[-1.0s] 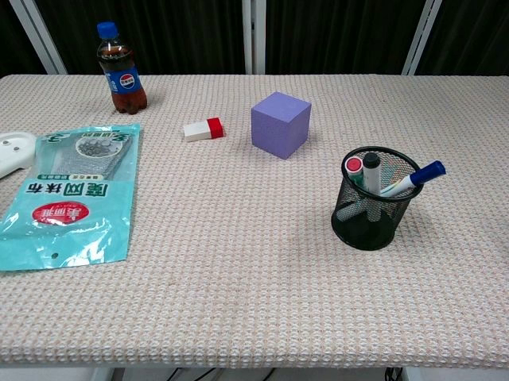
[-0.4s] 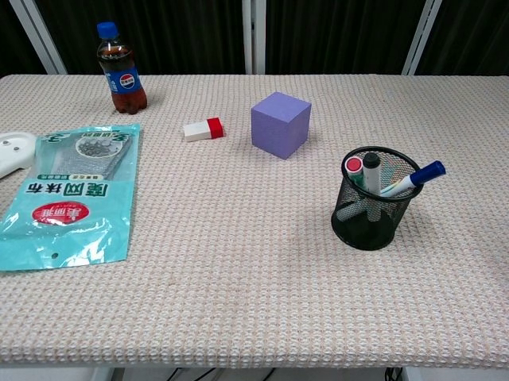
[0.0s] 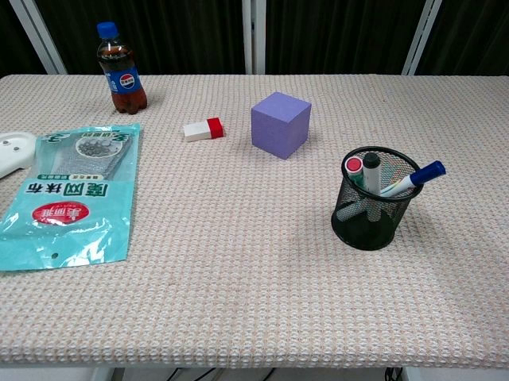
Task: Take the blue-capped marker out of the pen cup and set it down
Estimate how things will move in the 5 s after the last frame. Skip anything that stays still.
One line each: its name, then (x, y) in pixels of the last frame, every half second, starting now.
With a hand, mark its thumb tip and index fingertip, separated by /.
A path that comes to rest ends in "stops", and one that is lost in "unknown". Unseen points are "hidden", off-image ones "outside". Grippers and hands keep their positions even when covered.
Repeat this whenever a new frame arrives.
blue-capped white marker: (391, 191) (391, 191) (391, 191) (391, 191) (391, 191) (391, 191) (392, 189) (407, 161) (461, 91) (498, 103) (465, 151)
green marker with red ends: (359, 191) (359, 191) (359, 191) (359, 191) (359, 191) (359, 191) (357, 186) (361, 170) (386, 163) (397, 173) (396, 188)
black-capped white marker: (372, 187) (372, 187) (372, 187) (372, 187) (372, 187) (372, 187) (369, 185) (360, 180) stops
right robot hand: outside outside (457, 194)/(414, 112) (441, 189)/(408, 125) (436, 185)/(410, 149) (430, 186)/(413, 161) (428, 182)/(420, 166) (433, 172)/(425, 156) outside outside (503, 141)/(499, 125)

